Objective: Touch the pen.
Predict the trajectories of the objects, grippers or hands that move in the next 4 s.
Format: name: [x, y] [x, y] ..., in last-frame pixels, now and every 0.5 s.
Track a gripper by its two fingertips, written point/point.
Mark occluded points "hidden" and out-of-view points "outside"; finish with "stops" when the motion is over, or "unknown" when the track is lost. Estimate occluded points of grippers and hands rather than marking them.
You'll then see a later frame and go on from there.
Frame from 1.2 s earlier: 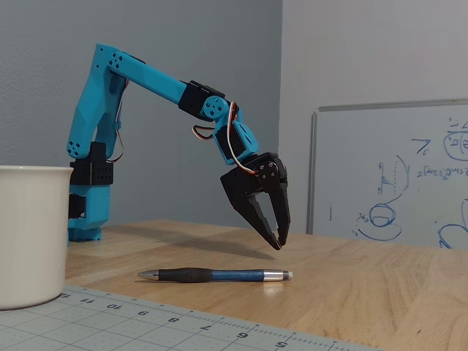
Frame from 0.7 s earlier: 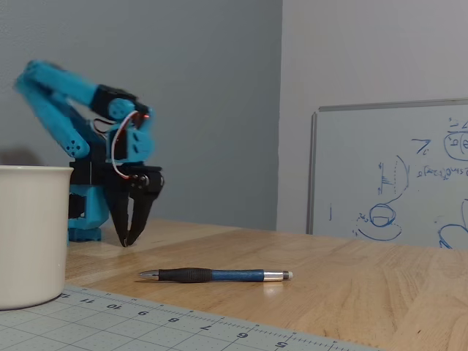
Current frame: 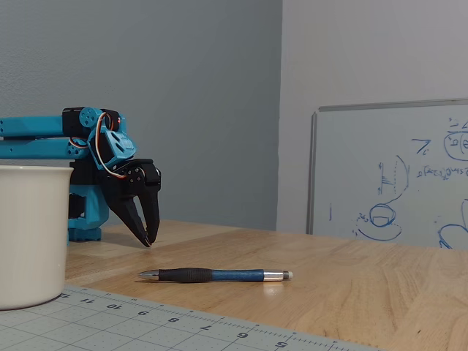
black robot gripper: [148, 246]/[152, 243] [148, 246]/[152, 243] [154, 232]/[159, 229] [201, 204]/[205, 201] [224, 217]/[228, 214] [214, 246]/[218, 243] [203, 265]/[206, 262] [203, 269]/[205, 266] [203, 269]/[205, 266]

